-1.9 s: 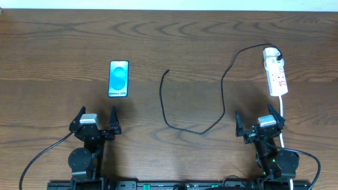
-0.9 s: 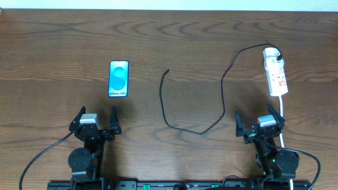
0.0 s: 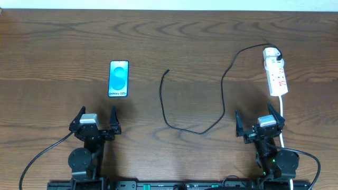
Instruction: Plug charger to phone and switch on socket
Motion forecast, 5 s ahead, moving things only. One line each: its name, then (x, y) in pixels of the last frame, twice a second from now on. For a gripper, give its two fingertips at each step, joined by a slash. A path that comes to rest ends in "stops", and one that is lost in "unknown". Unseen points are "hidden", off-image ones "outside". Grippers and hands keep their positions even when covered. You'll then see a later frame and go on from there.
robot's left gripper: (86, 108)/(113, 107) (86, 108)/(113, 107) (86, 108)/(113, 107) (86, 108)/(113, 107) (86, 108)/(113, 107) (87, 108)/(114, 107) (82, 93)/(109, 91) (87, 73)/(114, 73) (88, 56)/(115, 55) (101, 56)/(125, 54) (106, 64)/(128, 61)

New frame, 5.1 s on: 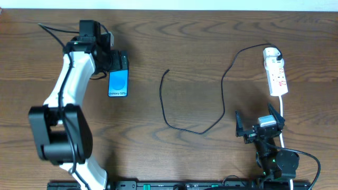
blue-screen smartphone: (118, 79) (118, 79) (118, 79) (119, 79) (120, 80) (120, 84) (121, 89) (121, 91) (121, 91) (123, 90) (124, 94)
robot's left gripper: (105, 67)/(128, 64) (108, 73)/(130, 72) (109, 76)/(131, 75) (110, 77)/(131, 76) (111, 80)/(129, 79) (111, 86)/(128, 82) (114, 94)/(128, 86) stops

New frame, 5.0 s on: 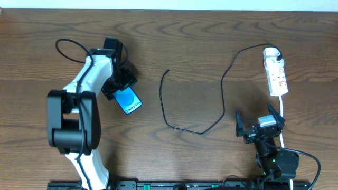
robot's left gripper: (115, 97)/(131, 86) (114, 96)/(131, 85) (114, 102)/(131, 90) (114, 101)/(131, 89) (112, 103)/(129, 91) (109, 105)/(127, 94) (108, 105)/(128, 93) (111, 103)/(126, 94) (112, 104)/(126, 95) (111, 106)/(126, 97) (115, 103)/(130, 94)

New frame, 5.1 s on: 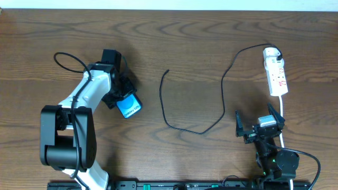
blue-screen smartphone: (124, 98) (129, 92) (134, 89) (133, 88) (131, 87) (129, 85) (129, 84) (129, 83) (127, 83) (125, 83) (129, 83)
robot's left gripper: (117, 103)/(131, 93) (125, 98)/(136, 84) (132, 97)/(139, 81) (132, 97)/(139, 81) (125, 98)/(134, 83) (124, 93)/(133, 77) (126, 92)/(133, 76) (127, 91)/(132, 74) (126, 91)/(132, 74) (121, 92)/(127, 75) (123, 92)/(128, 75)
robot's right gripper: (237, 112)/(267, 104) (237, 112)/(267, 104) (237, 112)/(267, 104) (237, 112)/(267, 104) (237, 112)/(267, 104) (237, 112)/(267, 104) (237, 112)/(267, 104) (237, 112)/(267, 104) (238, 111)/(268, 103) (237, 109)/(266, 102) (232, 99)/(257, 92)

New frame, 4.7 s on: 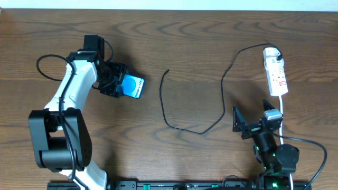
blue-screen smartphone: (126, 84) (131, 81) (139, 77) (144, 73) (146, 73) (146, 73) (143, 74) (138, 76) (134, 77) stops
robot's left gripper: (122, 92)/(128, 75) (128, 90)/(132, 73) (140, 84)/(142, 66) (145, 83)/(145, 64) (146, 83)/(146, 64) (146, 83)/(146, 64) (144, 84)/(144, 65) (136, 85)/(137, 67) (134, 86)/(135, 67) stops
robot's right gripper: (235, 107)/(262, 100) (229, 89)/(253, 81) (225, 87)/(246, 81) (223, 88)/(244, 82) (223, 88)/(244, 82) (223, 88)/(243, 82) (222, 88)/(241, 81) (216, 70)/(231, 63) (204, 54)/(215, 49) (181, 59)/(193, 54) (160, 69)/(173, 68)

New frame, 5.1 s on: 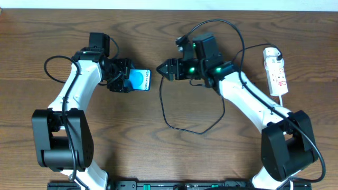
blue-screen smartphone: (134, 79) (134, 79) (140, 81) (141, 80) (142, 79) (150, 70) (162, 55) (160, 39) (155, 40) (151, 43) (150, 40)
robot's left gripper: (131, 87)/(134, 70) (133, 87)/(135, 70) (140, 89)/(143, 71) (140, 89)/(143, 71) (140, 89)/(143, 71) (144, 86)/(146, 69) (142, 68)/(146, 52) (146, 49)/(150, 35) (145, 46)/(148, 31) (145, 44)/(147, 33) (145, 42)/(146, 34)
robot's right gripper: (157, 70)/(169, 69) (147, 79)/(158, 79) (144, 80)/(151, 80) (145, 81)/(149, 81) (146, 80)/(146, 80) (154, 73)/(154, 73) (166, 54)/(166, 54) (164, 40)/(164, 40) (160, 42)/(160, 42) (154, 44)/(154, 44) (153, 42)/(153, 42)

